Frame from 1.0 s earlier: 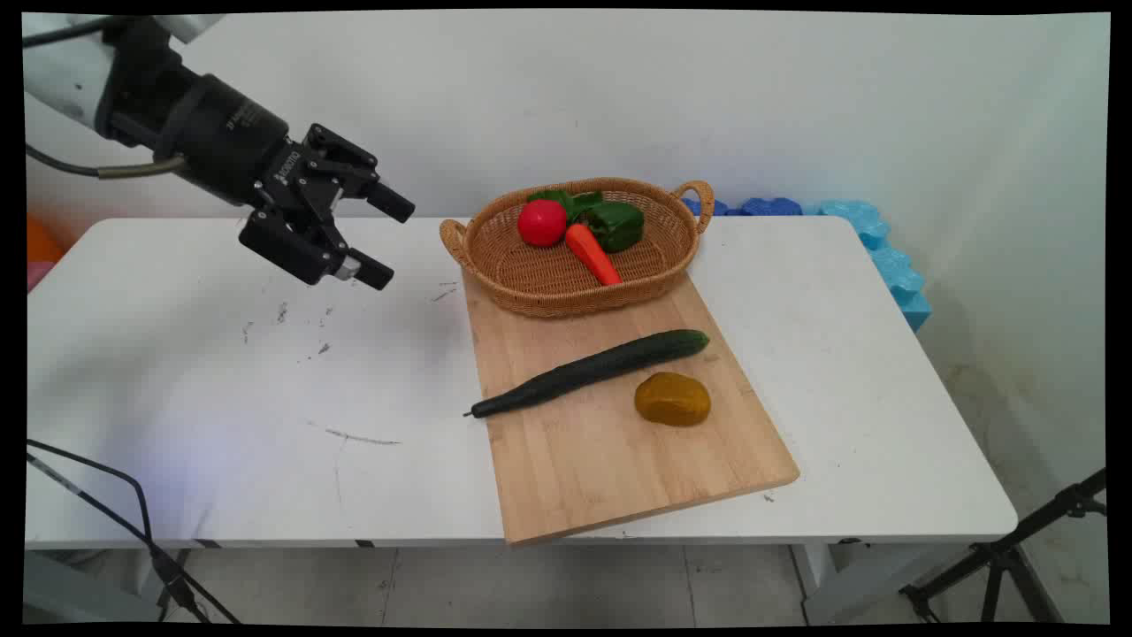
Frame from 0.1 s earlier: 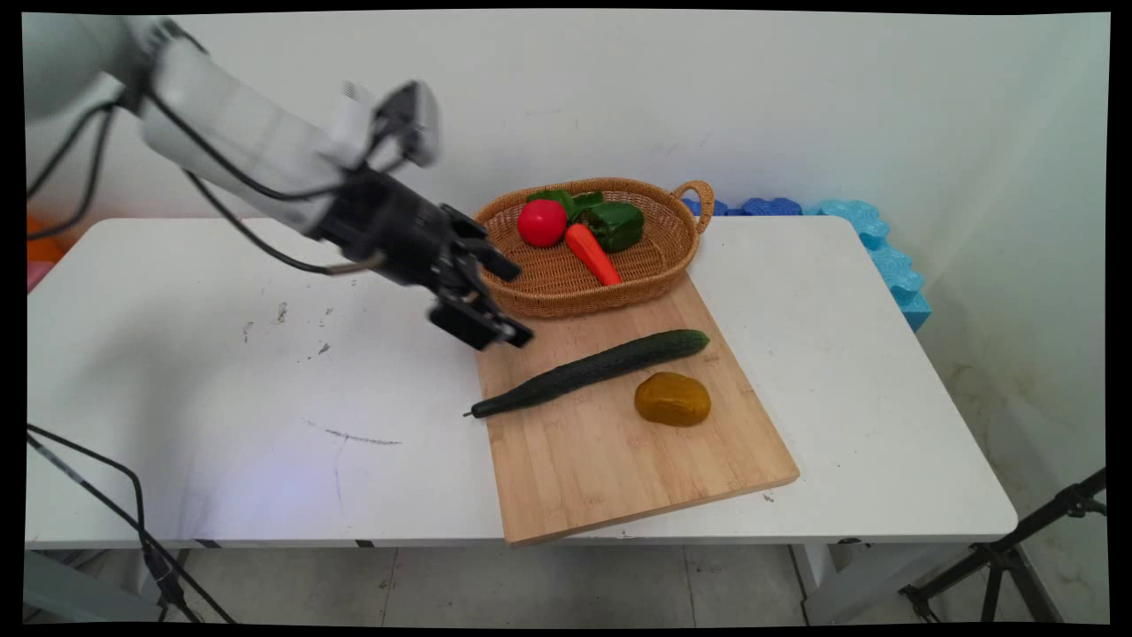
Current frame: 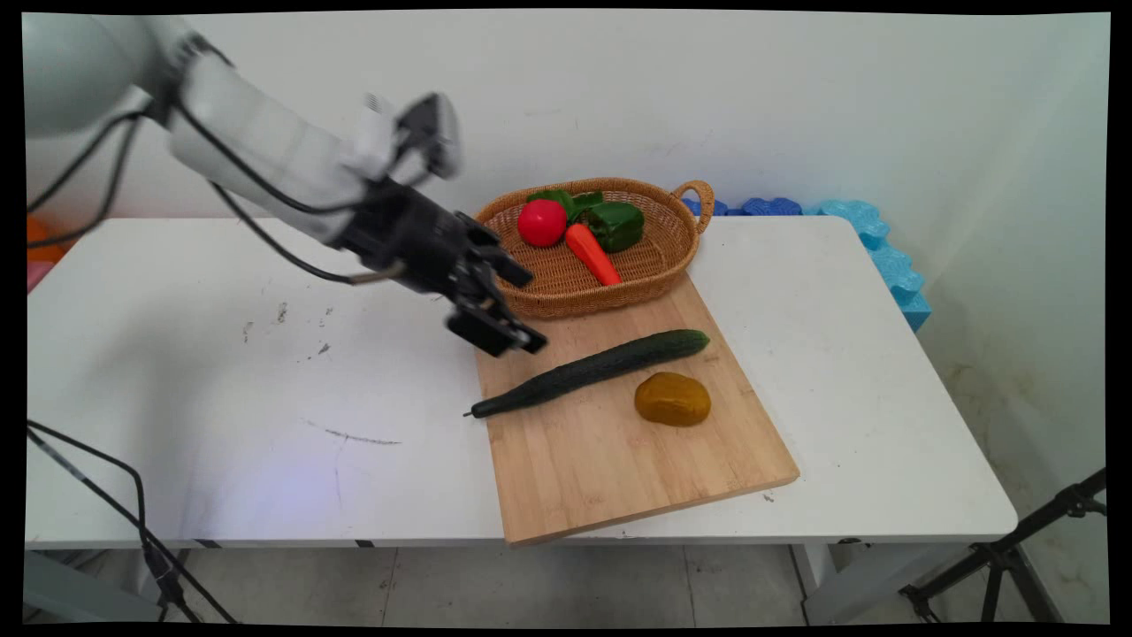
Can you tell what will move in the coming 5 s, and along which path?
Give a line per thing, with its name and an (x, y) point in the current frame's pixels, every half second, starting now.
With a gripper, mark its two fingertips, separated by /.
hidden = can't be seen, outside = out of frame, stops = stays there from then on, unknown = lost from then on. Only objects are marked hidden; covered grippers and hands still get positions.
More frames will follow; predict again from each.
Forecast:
brown potato: (672, 398) (672, 398) (672, 398) (672, 398) (673, 398) (679, 395) (688, 354) (680, 271) (649, 210) (629, 198) (626, 217)
black robot gripper: (541, 345)/(529, 280) (606, 379)/(595, 314) (644, 400)/(632, 335) (655, 413)/(645, 350) (664, 414)/(654, 357) (673, 402)/(666, 369) (679, 361)/(674, 329) (671, 280)/(661, 248) (644, 217)/(635, 194) (625, 206)/(618, 185) (624, 224)/(618, 203)

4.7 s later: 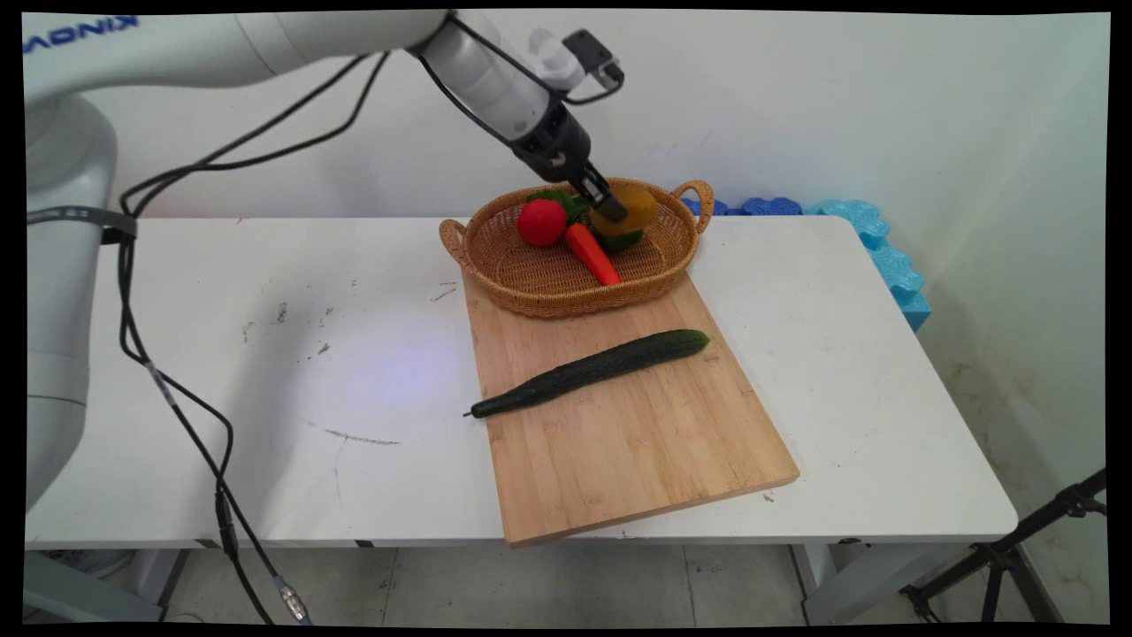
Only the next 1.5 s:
brown potato: (623, 207) (630, 225) (637, 243) (642, 255)
black robot gripper: (619, 216)/(614, 195) (628, 231)/(621, 211) (636, 246)/(628, 226) (642, 257)/(633, 237)

